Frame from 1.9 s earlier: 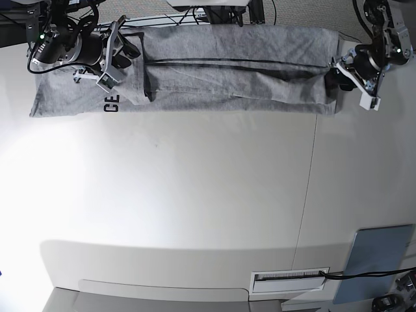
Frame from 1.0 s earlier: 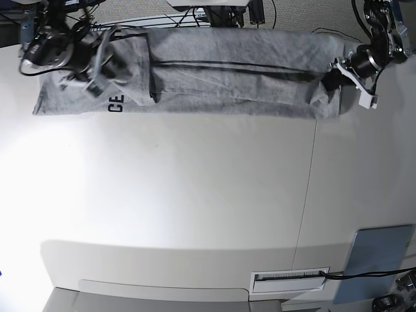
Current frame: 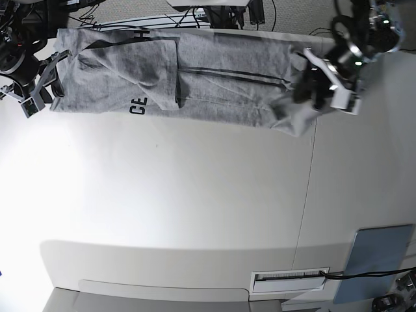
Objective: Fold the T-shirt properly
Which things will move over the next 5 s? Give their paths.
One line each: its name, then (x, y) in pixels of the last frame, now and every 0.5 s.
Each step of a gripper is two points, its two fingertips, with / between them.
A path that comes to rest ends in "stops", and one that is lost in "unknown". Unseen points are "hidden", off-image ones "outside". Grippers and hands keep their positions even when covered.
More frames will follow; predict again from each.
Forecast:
gray T-shirt with black lettering: (187, 78) (167, 77) (164, 77) stops
robot's left gripper: (297, 103)/(294, 102) (226, 86)/(223, 85) (197, 91)/(194, 89) (200, 103)/(183, 91) (221, 97)/(204, 89) (205, 98)/(191, 91) (166, 136)/(153, 128) (176, 98)/(166, 85) (212, 66)/(203, 52) (220, 66)/(212, 52) (212, 65)/(211, 64)

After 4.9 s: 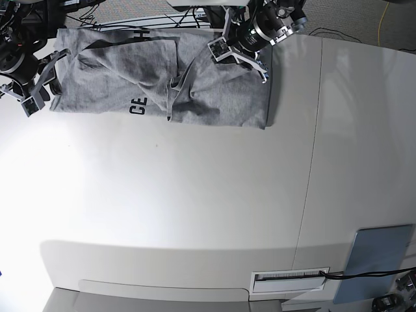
robot's left gripper: (215, 64)/(214, 63) (196, 71)/(186, 55) (265, 114)/(249, 106) (320, 117)/(305, 111) (345, 105)/(330, 100) stops
robot's right gripper: (61, 86)/(51, 92) (61, 86)/(51, 92) (92, 60)/(83, 66) (171, 38)/(163, 44) (207, 33)/(199, 37) (211, 44)/(202, 49) (208, 43)/(208, 44) (193, 42)/(193, 43) (169, 47)/(168, 48) (183, 37)/(175, 46) (126, 59)/(115, 67)

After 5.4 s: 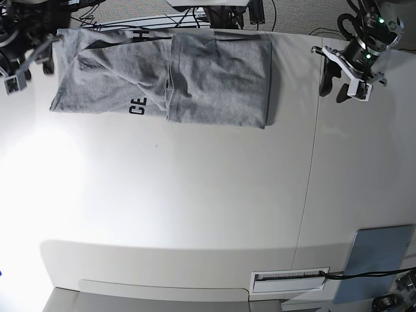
gray T-shirt with black lettering: (163, 77) (163, 77) (163, 77) (163, 77) (163, 77) (163, 77) (150, 79) (149, 81) (167, 80) (183, 78) (190, 77)
robot's left gripper: (338, 102)/(323, 97) (337, 103)/(322, 97) (337, 103)/(322, 97) (337, 100)/(322, 94) (337, 100)/(322, 94) (337, 100)/(322, 94) (336, 97)/(321, 91) (336, 97)/(321, 91) (337, 97)/(322, 91) (336, 94)/(321, 88) (336, 93)/(321, 87)
robot's right gripper: (55, 64)/(35, 71) (52, 50)/(37, 51) (85, 50)/(72, 51) (55, 60)/(41, 60) (70, 55)/(57, 55) (87, 57)/(76, 58) (67, 74)/(65, 74) (62, 89)/(61, 89) (135, 92)/(133, 94) (203, 85)/(201, 87) (238, 67)/(236, 69)

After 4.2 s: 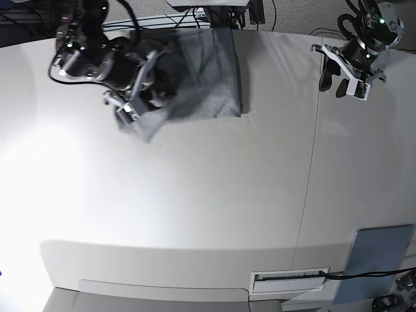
gray T-shirt with black lettering: (179, 79) (186, 78) (194, 77) (202, 77) (206, 77) (212, 91) (219, 108) (216, 116) (216, 116) (225, 118) (239, 120)
robot's left gripper: (337, 97)/(322, 91) (336, 93)/(321, 87) (336, 93)/(321, 87) (336, 93)/(321, 87) (329, 95)/(314, 89) (322, 98)/(313, 94) (322, 98)/(313, 94) (318, 106)/(317, 106) (224, 80)/(223, 79) (217, 84)/(216, 84) (285, 110)/(284, 110)
robot's right gripper: (174, 86)/(172, 87) (221, 81)/(219, 83) (243, 56)/(241, 58) (253, 47)/(244, 58) (224, 71)/(213, 81) (183, 64)/(182, 65) (197, 98)/(197, 98) (187, 122)/(187, 122) (158, 155)/(158, 155) (159, 174)/(158, 174) (167, 132)/(167, 132)

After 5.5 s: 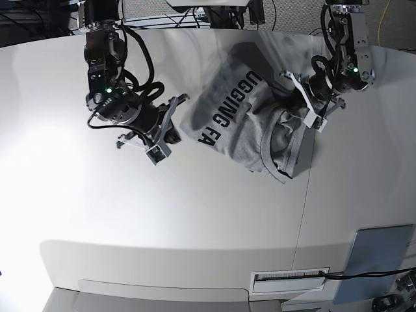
gray T-shirt with black lettering: (246, 120) (247, 120) (251, 121) (258, 121) (266, 120) (275, 118) (274, 114) stops
robot's left gripper: (289, 108)/(288, 108) (310, 114)/(305, 112) (315, 120)/(299, 117) (338, 144)/(336, 144) (340, 126)/(333, 125) (324, 136)/(318, 137) (301, 139)/(295, 138) (323, 144)/(320, 143) (346, 146)/(345, 146) (369, 82)/(369, 82) outside
robot's right gripper: (178, 132)/(178, 132) (183, 145)/(183, 145) (181, 137)/(181, 137) (181, 134)/(181, 134) (198, 138)/(198, 138) (232, 106)/(231, 107) (221, 75)/(221, 75) (212, 74)/(211, 75) (184, 87)/(184, 88) (109, 68)/(109, 68) outside

